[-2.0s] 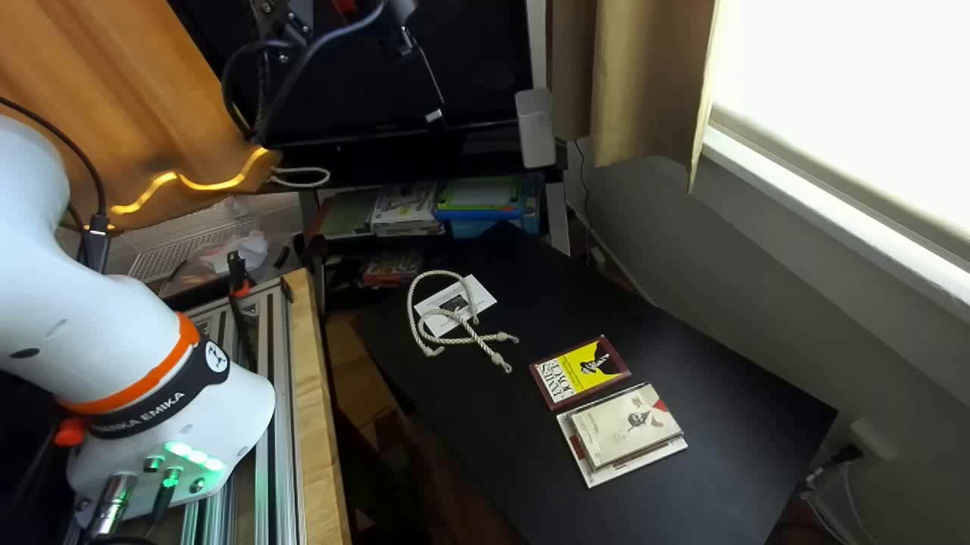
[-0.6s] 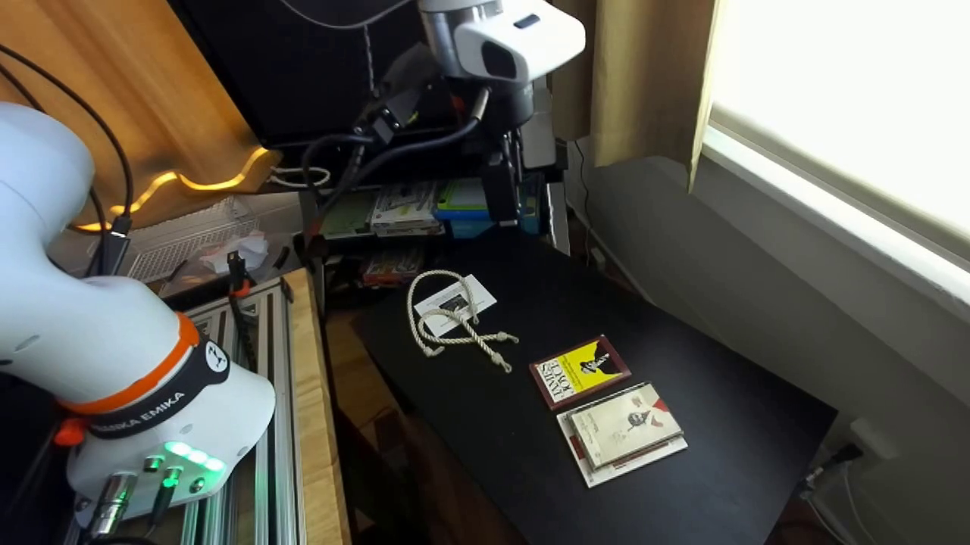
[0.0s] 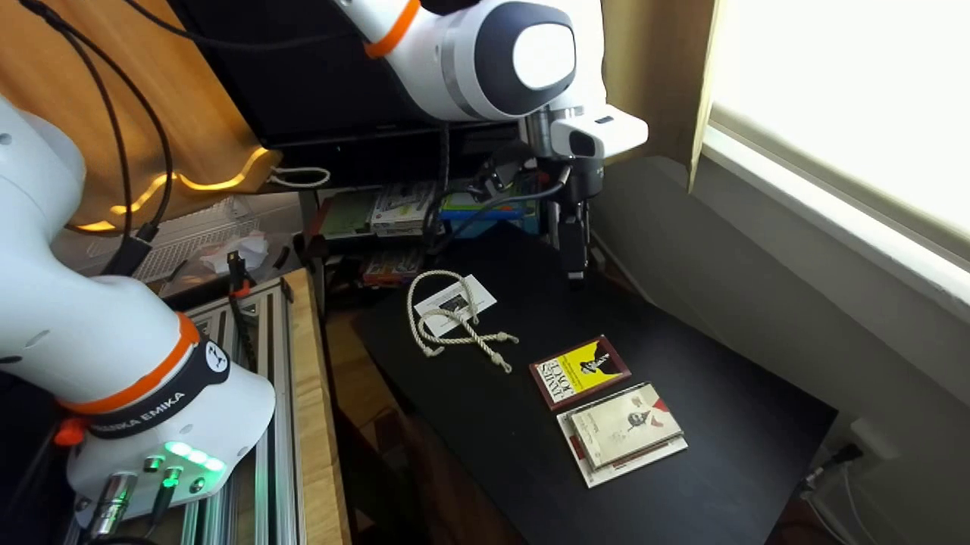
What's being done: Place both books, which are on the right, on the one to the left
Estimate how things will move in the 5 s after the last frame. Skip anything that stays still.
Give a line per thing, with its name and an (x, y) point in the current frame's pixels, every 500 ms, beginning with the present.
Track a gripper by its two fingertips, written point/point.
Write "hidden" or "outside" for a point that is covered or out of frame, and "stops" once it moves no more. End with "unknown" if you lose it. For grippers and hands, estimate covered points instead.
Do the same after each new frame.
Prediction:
gripper: (582, 291)/(583, 258) (604, 325)/(608, 291) (607, 318)/(611, 284) (614, 355)/(621, 320) (617, 387)/(626, 354) (637, 405)/(642, 370) (651, 405)/(653, 369) (651, 404)/(652, 378) (659, 388)/(659, 383) (657, 386)/(657, 384) (658, 373)/(658, 368)

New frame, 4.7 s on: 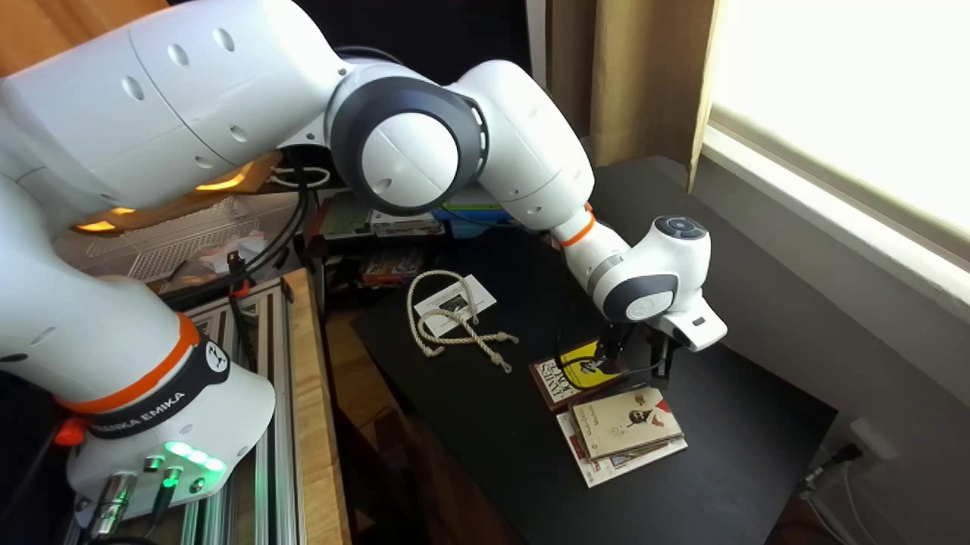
gripper: (659, 379)/(659, 377) (650, 381)/(650, 367) (642, 412)/(641, 379) (656, 415)/(657, 379) (660, 410)/(661, 386) (664, 396)/(665, 394) (666, 394)/(666, 392) (662, 396)/(663, 376) (646, 409)/(646, 374) (630, 423)/(630, 387) (631, 422)/(631, 398)

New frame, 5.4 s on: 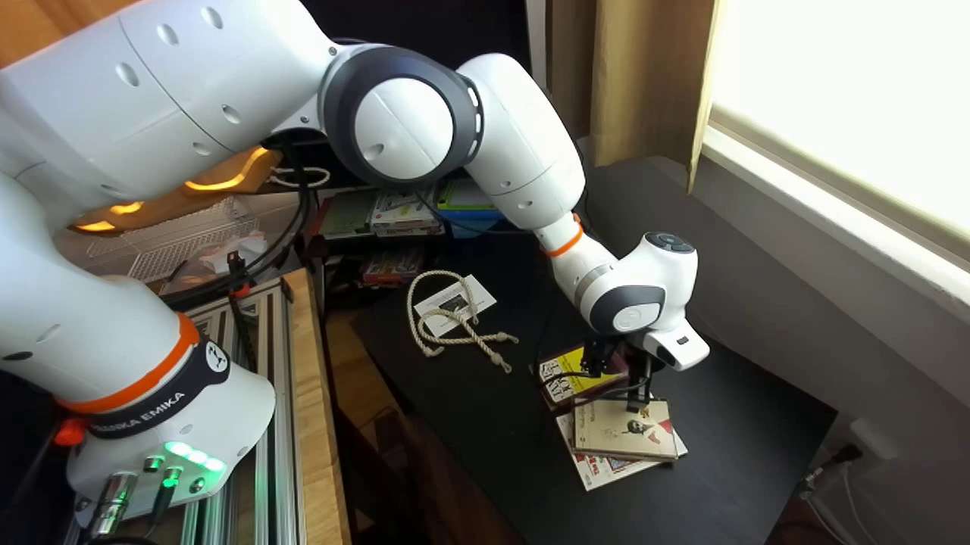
beige paperback book: (623, 428) (624, 428) (620, 413) (610, 397) (598, 382) (587, 368) (587, 371) stops
gripper: (635, 410)/(634, 401) (635, 408)/(635, 401) (632, 390)/(631, 384) (624, 364)/(623, 359) (602, 346)/(600, 341) (591, 342)/(589, 337) (591, 346)/(588, 337) (609, 347)/(602, 318) (624, 379)/(624, 342) (632, 417)/(632, 374) (634, 422)/(634, 378)

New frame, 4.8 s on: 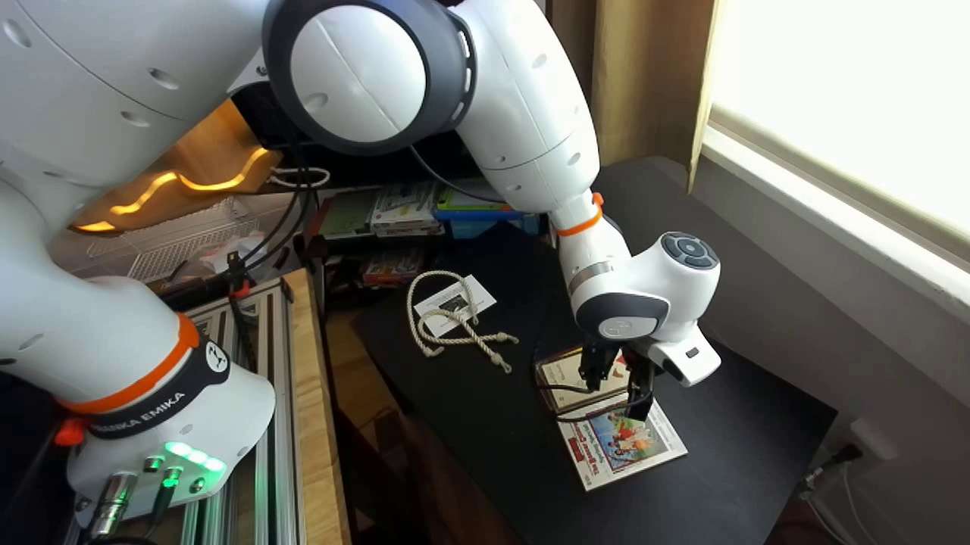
gripper: (632, 415)/(632, 372) (635, 442)/(632, 396) (636, 470)/(624, 421) (639, 479)/(623, 429) (641, 480)/(623, 431) (641, 483)/(631, 457) (641, 481)/(635, 465) (662, 486)/(647, 440) (675, 465)/(664, 412) (666, 433)/(665, 386) (644, 432)/(648, 391)

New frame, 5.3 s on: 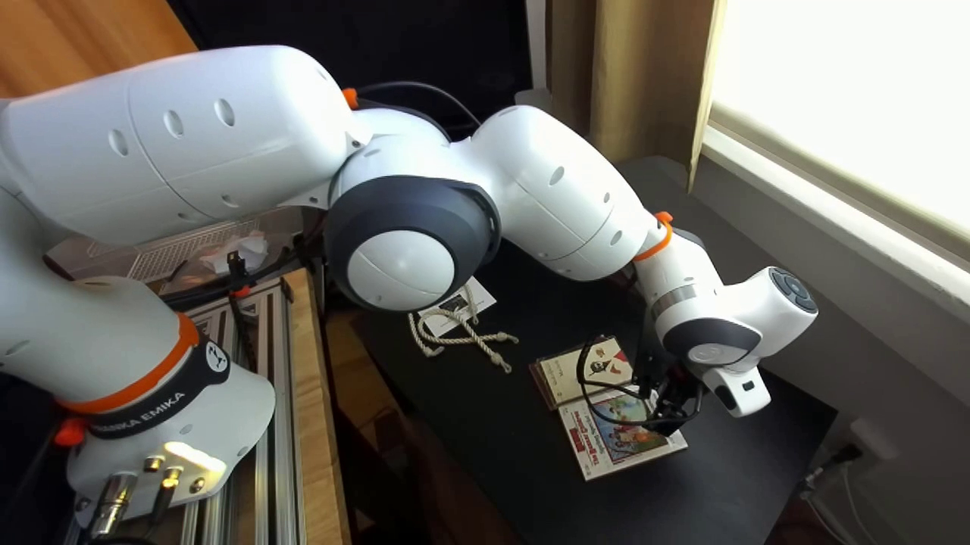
gripper: (649, 429)/(654, 388) (660, 422)/(669, 383) (651, 428)/(670, 394) (651, 432)/(672, 399) (644, 433)/(669, 403) (637, 438)/(667, 413) (641, 450)/(676, 429) (646, 459)/(684, 440) (655, 459)/(694, 439) (651, 463)/(690, 443) (655, 467)/(680, 455)

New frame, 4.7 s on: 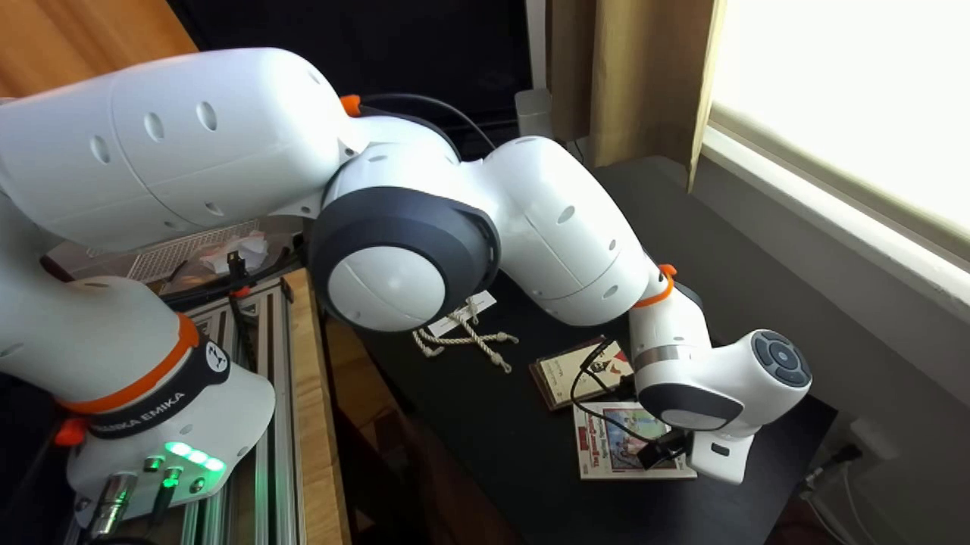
gripper: (649, 466)/(688, 446) (658, 467)/(676, 458) (659, 468)/(661, 467) (660, 460)/(675, 445) (657, 439)/(672, 403) (651, 436)/(652, 397) (652, 442)/(648, 408) (656, 430)/(654, 416) (662, 428)/(660, 421) (673, 425)/(672, 419) (679, 407)/(677, 401)

